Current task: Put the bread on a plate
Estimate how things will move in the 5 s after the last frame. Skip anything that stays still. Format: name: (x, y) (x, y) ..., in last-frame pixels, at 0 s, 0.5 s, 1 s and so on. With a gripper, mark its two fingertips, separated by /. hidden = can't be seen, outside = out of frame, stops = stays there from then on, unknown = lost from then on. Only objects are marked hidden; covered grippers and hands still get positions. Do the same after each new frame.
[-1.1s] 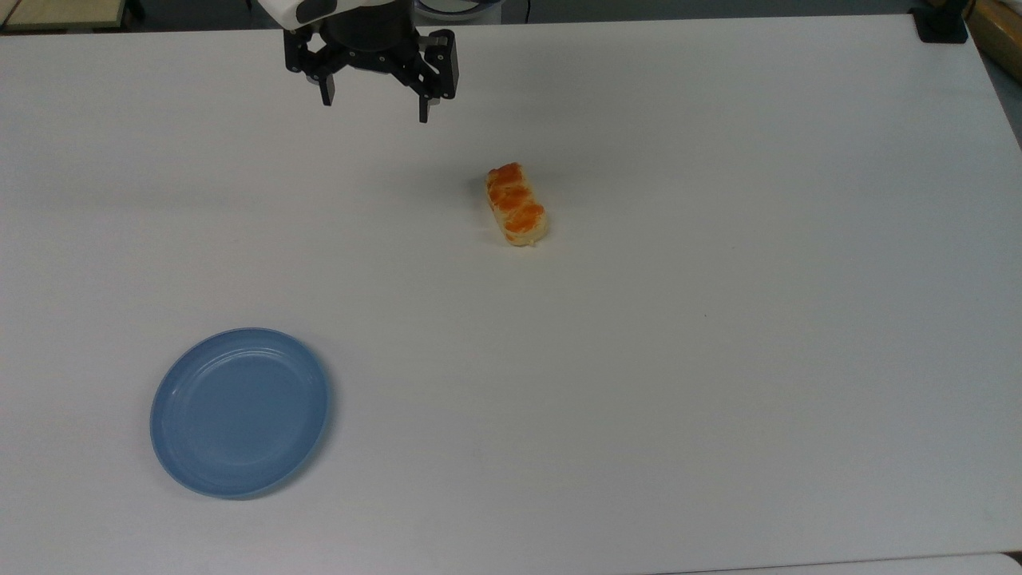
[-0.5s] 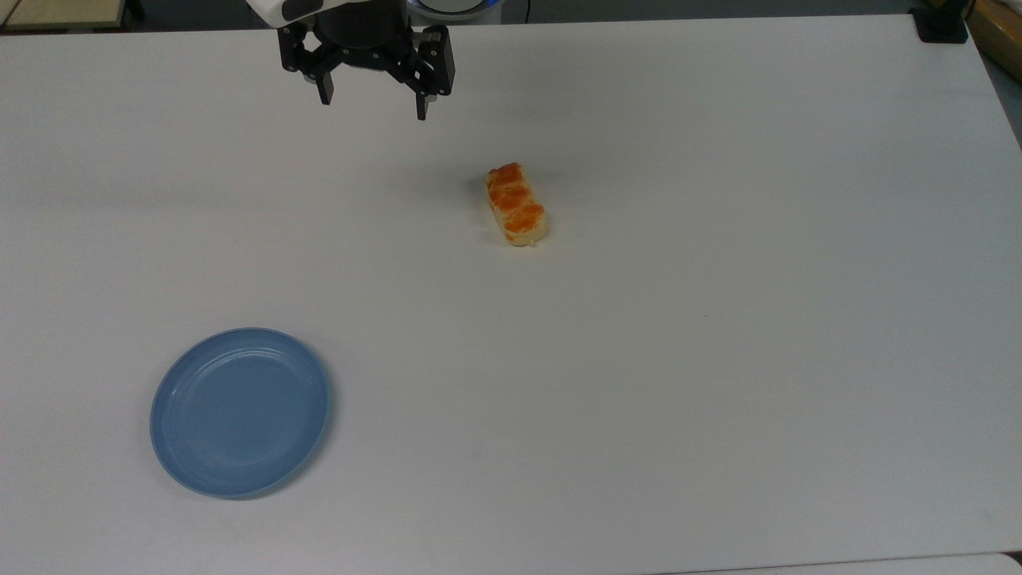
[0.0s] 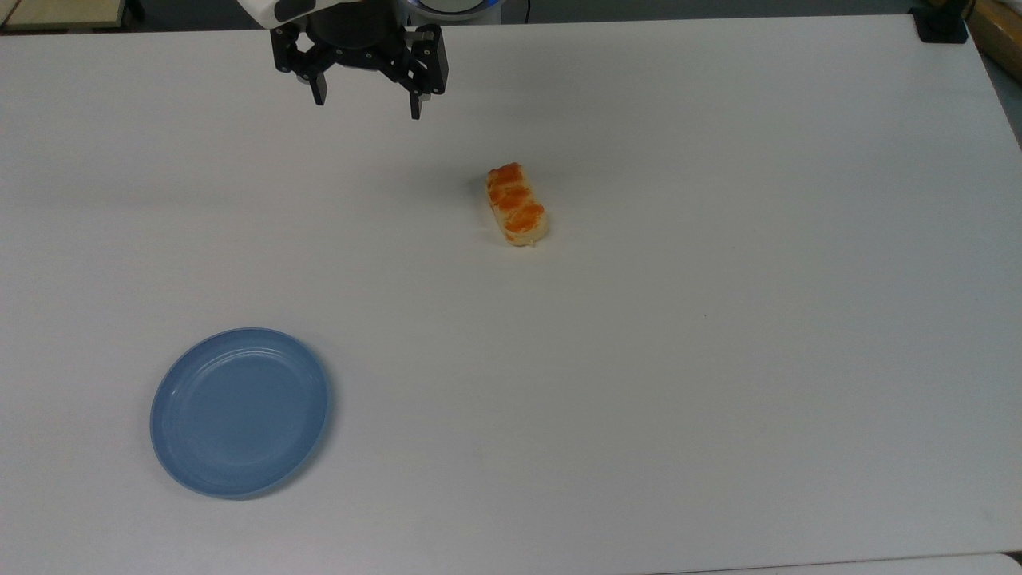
golden bread roll: (516, 204) (516, 204) (516, 204) (516, 204) (516, 204) (515, 200) (469, 170) (326, 189) (247, 283) (233, 357) (220, 386)
gripper: (325, 99)/(412, 111) (409, 111)/(490, 112) (469, 147)/(540, 138) (473, 189)/(536, 177) (483, 205)/(539, 193) (507, 212)/(528, 207) (457, 164)/(478, 162) (318, 186)/(340, 188) (248, 280)/(261, 283) (237, 353)/(249, 357) (223, 381)/(239, 389)

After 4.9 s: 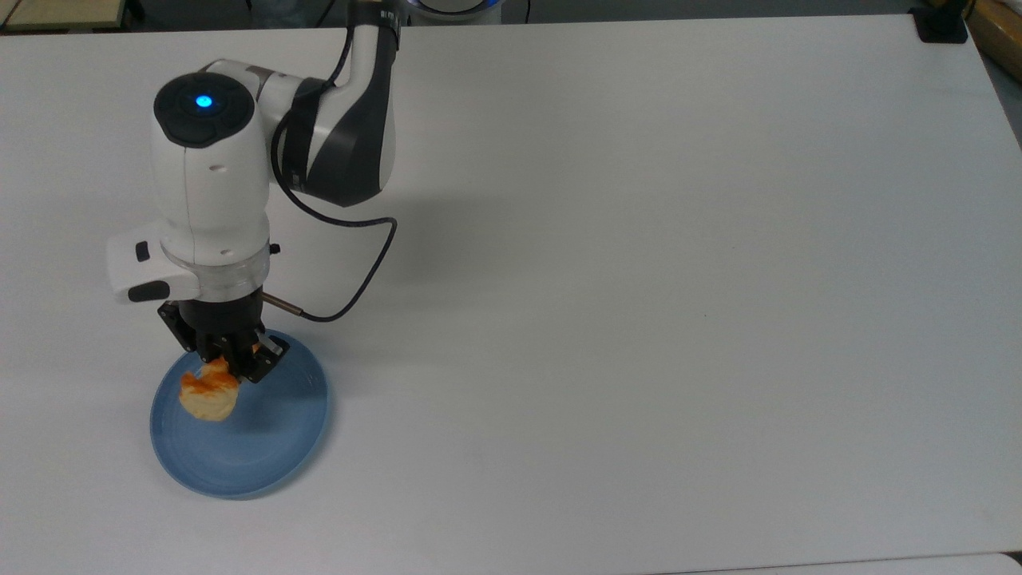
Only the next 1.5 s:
golden bread roll: (219, 382) (218, 404) (209, 417) (209, 417)
gripper: (221, 377)/(237, 384) (202, 368)/(261, 398) (202, 353)/(274, 388) (279, 195)/(360, 221)

